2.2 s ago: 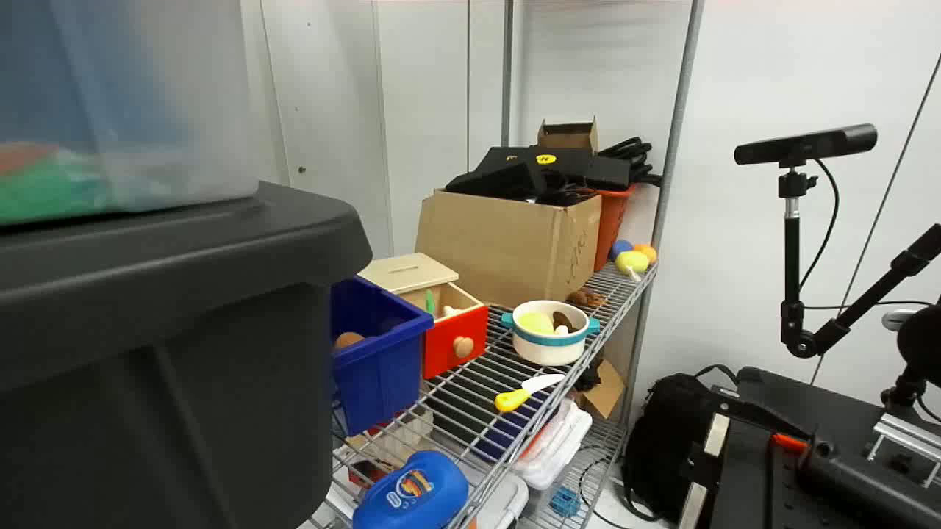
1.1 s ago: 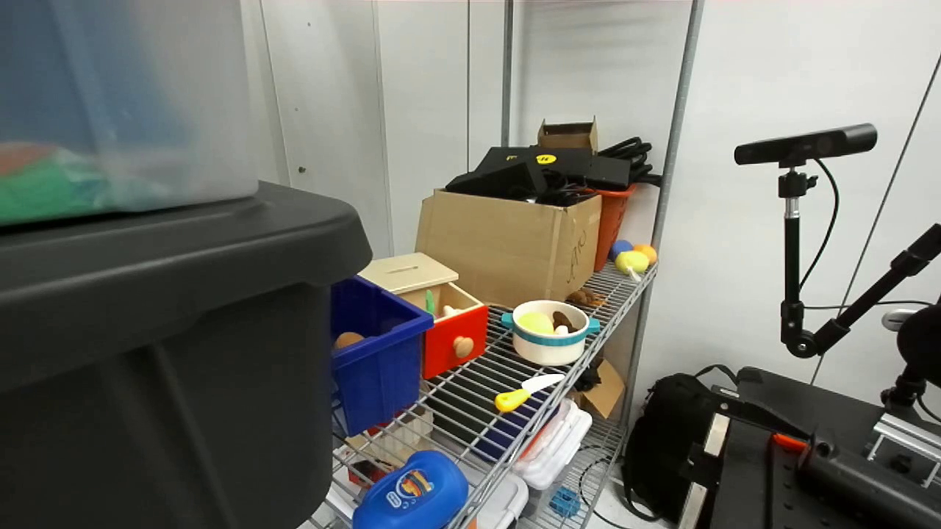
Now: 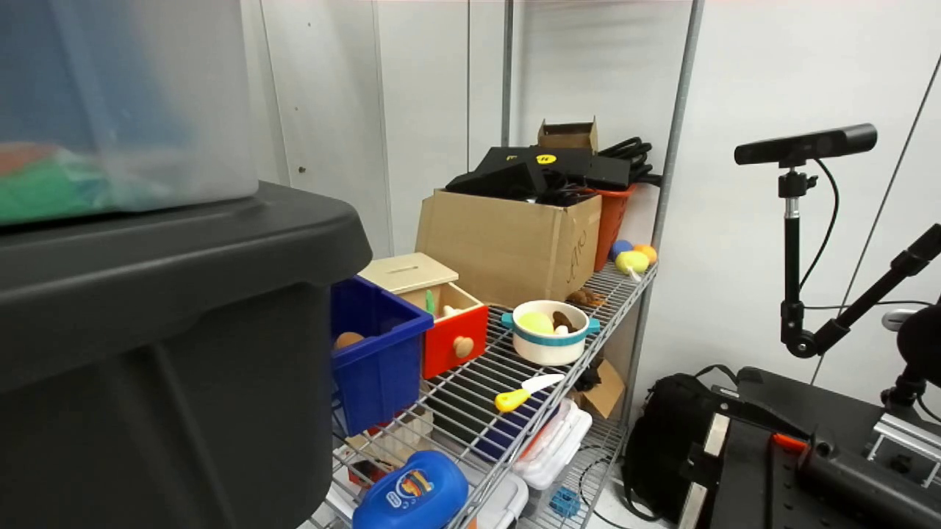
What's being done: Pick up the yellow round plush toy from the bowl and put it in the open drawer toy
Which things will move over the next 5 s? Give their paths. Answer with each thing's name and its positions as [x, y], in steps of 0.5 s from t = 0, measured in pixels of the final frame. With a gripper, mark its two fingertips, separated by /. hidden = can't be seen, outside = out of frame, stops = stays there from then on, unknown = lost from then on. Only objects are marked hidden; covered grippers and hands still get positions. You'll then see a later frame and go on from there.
gripper: outside outside outside outside outside outside outside outside outside [936, 58]/outside [872, 70]/outside

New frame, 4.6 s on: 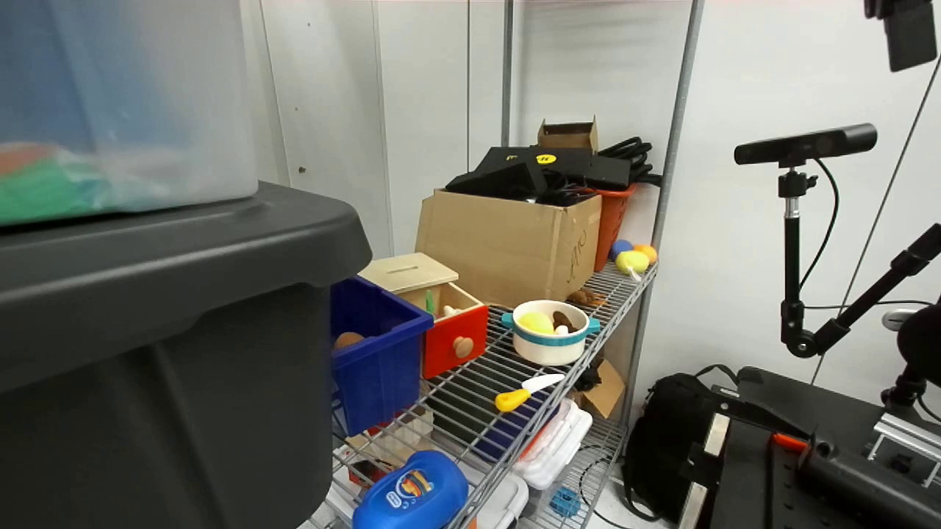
gripper: [920, 65]/outside [864, 68]/[935, 39] [813, 71]/[866, 52] [782, 94]/[836, 80] [787, 120]/[839, 110] [775, 135]/[812, 135] [743, 144]/[769, 151] [703, 151]/[724, 162] [693, 163]/[714, 169] stops

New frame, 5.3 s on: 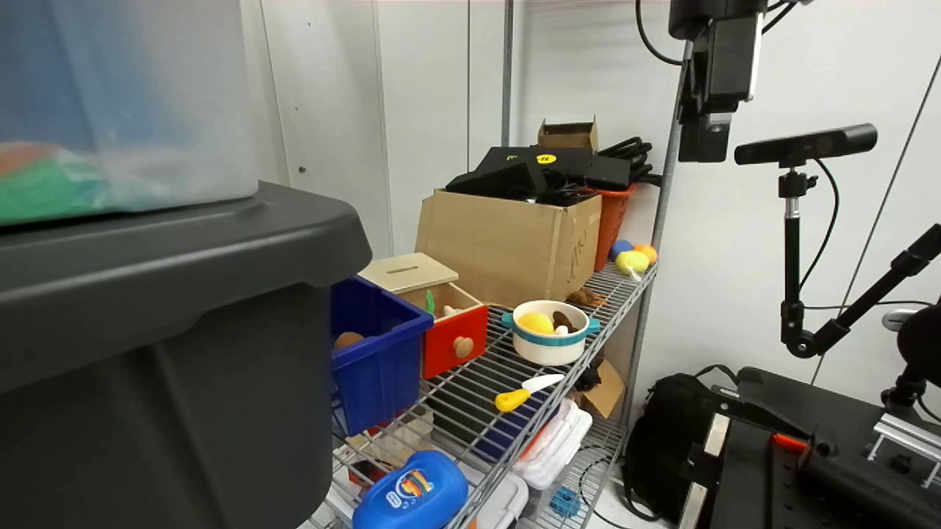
gripper: [690, 162]/[709, 164] [661, 137]/[670, 134] [624, 151]/[626, 151] [620, 180]/[622, 183] [626, 200]/[627, 205] [629, 210]/[629, 217] [622, 232]/[620, 243] [618, 242]/[617, 254] [608, 245]/[607, 258] [599, 254]/[598, 267] [596, 257]/[595, 271]

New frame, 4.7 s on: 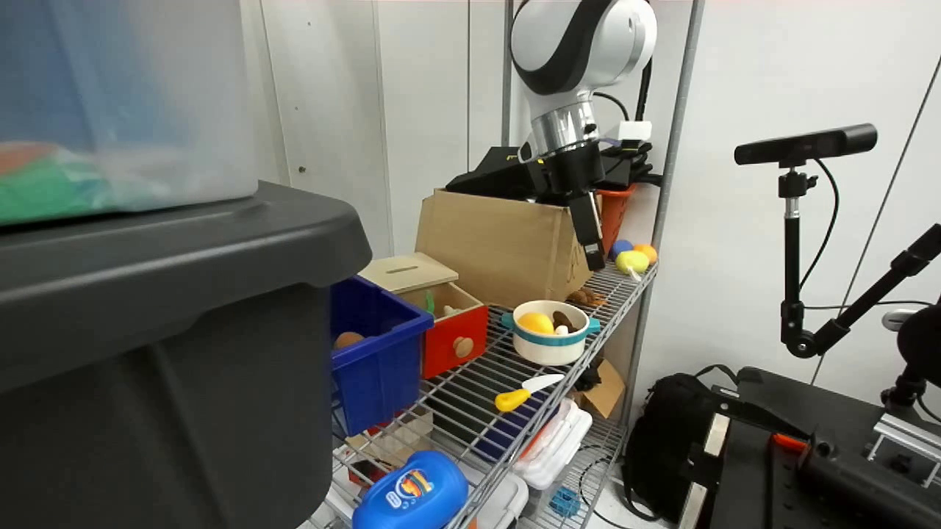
gripper: [598, 257]/[597, 270] [592, 255]/[592, 269] [583, 248]/[584, 264] [583, 248]/[584, 264] [583, 248]/[584, 264] [585, 251]/[585, 267] [583, 252]/[583, 269] [580, 258]/[580, 275] [574, 268]/[574, 286] [572, 283]/[572, 301] [573, 292]/[573, 310]

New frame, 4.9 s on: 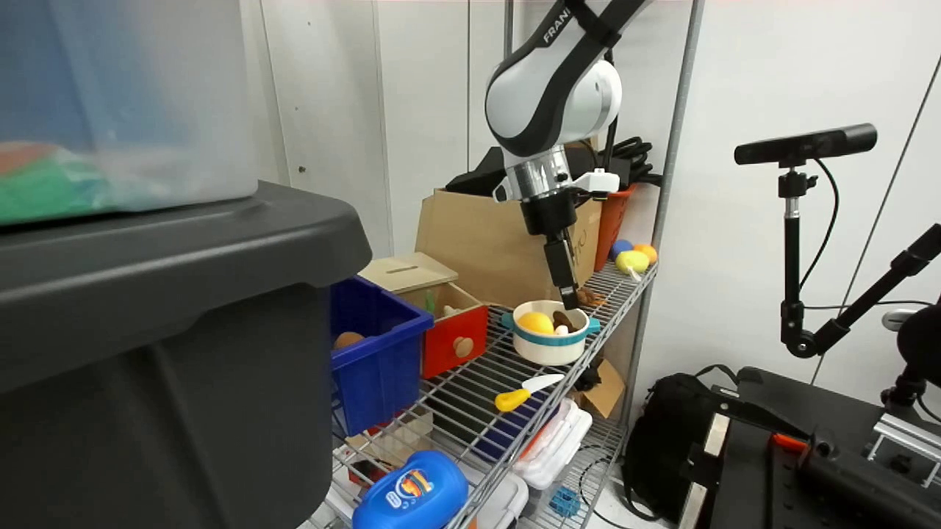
gripper: [572, 290]/[572, 309] [569, 296]/[569, 315] [558, 286]/[557, 304] [548, 290]/[546, 309] [541, 294]/[539, 314] [541, 299]/[539, 318] [546, 310]/[545, 330] [549, 313]/[549, 333] [555, 315]/[555, 335] stops

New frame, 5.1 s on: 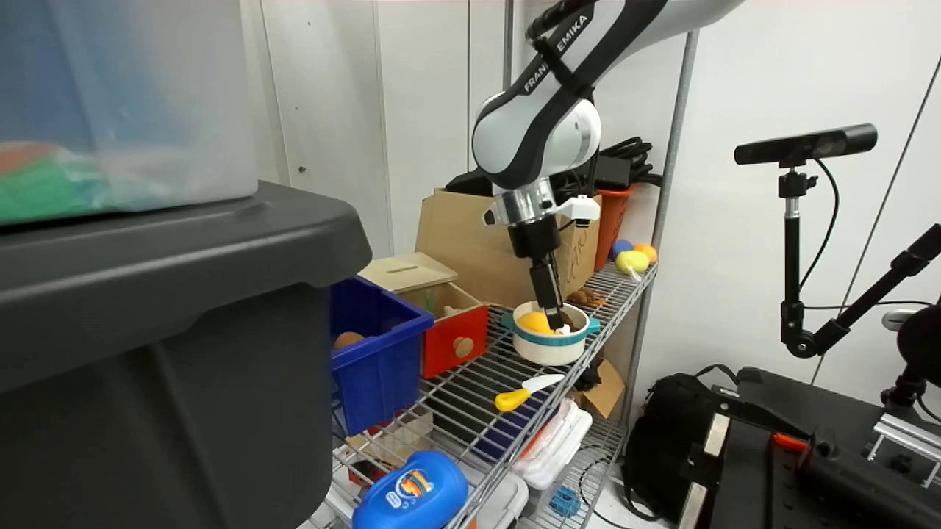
yellow round plush toy: [537, 325] [536, 326] [535, 326] [535, 326] [535, 326] [534, 325] [534, 325] [533, 325] [529, 323] [526, 315] [522, 308]
gripper: [557, 309]/[556, 328] [555, 305]/[554, 324] [553, 303]/[552, 322] [552, 303]/[551, 322] [550, 305]/[549, 324] [549, 307]/[548, 324] [549, 317]/[549, 325] [548, 320]/[548, 320] [545, 319]/[544, 319] [538, 316]/[538, 317] [534, 310]/[534, 311]

